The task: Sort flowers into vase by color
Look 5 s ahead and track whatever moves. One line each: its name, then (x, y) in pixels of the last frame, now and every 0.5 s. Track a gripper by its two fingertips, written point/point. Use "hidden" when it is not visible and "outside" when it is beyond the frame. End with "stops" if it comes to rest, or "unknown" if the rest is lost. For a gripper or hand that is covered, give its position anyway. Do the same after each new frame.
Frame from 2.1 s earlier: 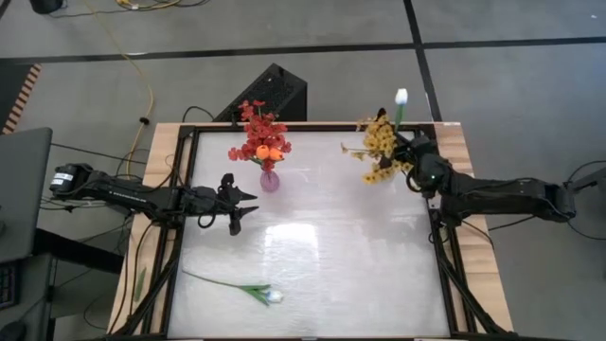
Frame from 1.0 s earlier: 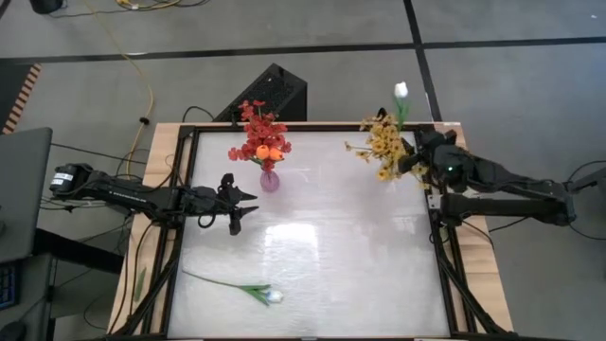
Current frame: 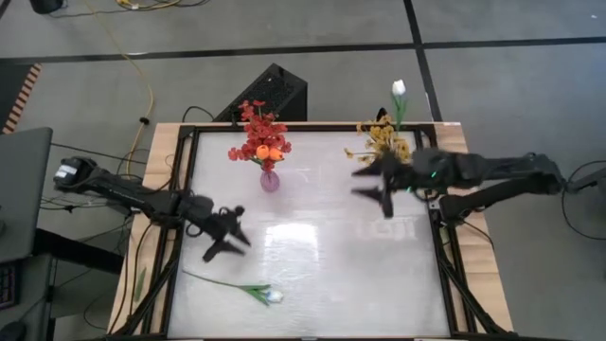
white tulip with green stem: (248, 289) (248, 289) (249, 289) (260, 276) (286, 259) (300, 248) (303, 241) (326, 224) (362, 201) (394, 177) (412, 151)
robot's left gripper: (250, 245)/(246, 253) (239, 276)/(235, 285) (241, 283)/(238, 291) (247, 278)/(247, 279) (287, 254)/(287, 254) (299, 244)/(299, 244) (300, 241)/(300, 241) (303, 231)/(303, 231) (307, 219)/(306, 229) (298, 218)/(297, 231) (298, 223)/(297, 235)
robot's right gripper: (352, 189)/(353, 173) (340, 228)/(340, 210) (344, 235)/(343, 217) (349, 242)/(347, 224) (364, 268)/(361, 249) (321, 261)/(321, 242) (298, 247)/(297, 229) (295, 238)/(295, 228) (312, 226)/(312, 226) (379, 161)/(379, 161) (427, 110)/(427, 109)

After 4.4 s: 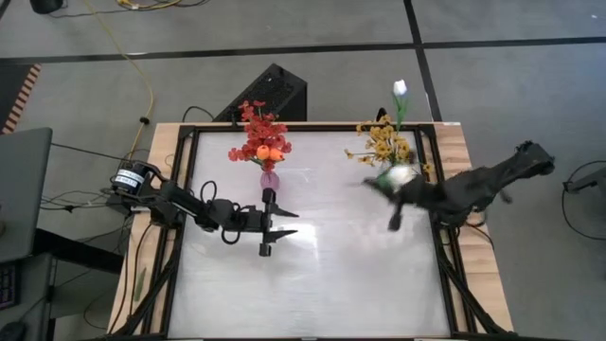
white tulip with green stem: (400, 112) (400, 112) (400, 112) (400, 112) (400, 112) (398, 114) (388, 127) (392, 126) (391, 126) (401, 125) (401, 125)
white tulip with green stem: (390, 182) (408, 156) (426, 131) (431, 122) (428, 123) (425, 125) (421, 129) (409, 135) (412, 139) (427, 138) (425, 139)
robot's right gripper: (363, 182)/(363, 181) (419, 115)/(419, 115) (425, 122)/(426, 122) (416, 134)/(417, 134) (414, 133)/(414, 133) (411, 137)/(411, 137) (407, 143)/(408, 143) (401, 149)/(402, 149) (393, 153)/(403, 148) (408, 161)/(420, 153) (409, 175)/(418, 168)

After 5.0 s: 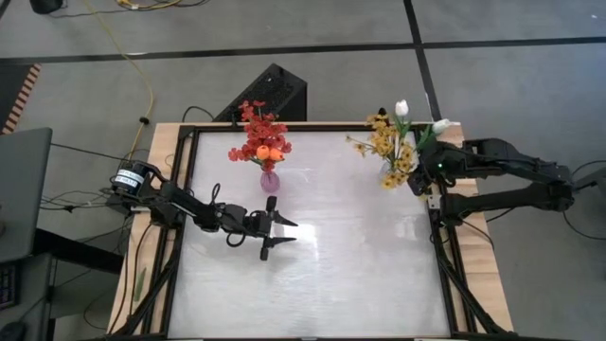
robot's left gripper: (298, 226)/(296, 238) (297, 225)/(296, 237) (287, 225)/(285, 237) (287, 220)/(286, 232) (271, 208)/(271, 214) (254, 196)/(254, 196) (255, 196)/(255, 196) (255, 205)/(255, 205) (243, 199)/(243, 199) (237, 200)/(237, 200) (237, 200)/(237, 200)
robot's right gripper: (409, 175)/(418, 168) (404, 172)/(410, 165) (401, 227)/(403, 221) (408, 252)/(408, 252) (373, 245)/(373, 245) (370, 217)/(370, 217) (375, 207)/(375, 207) stops

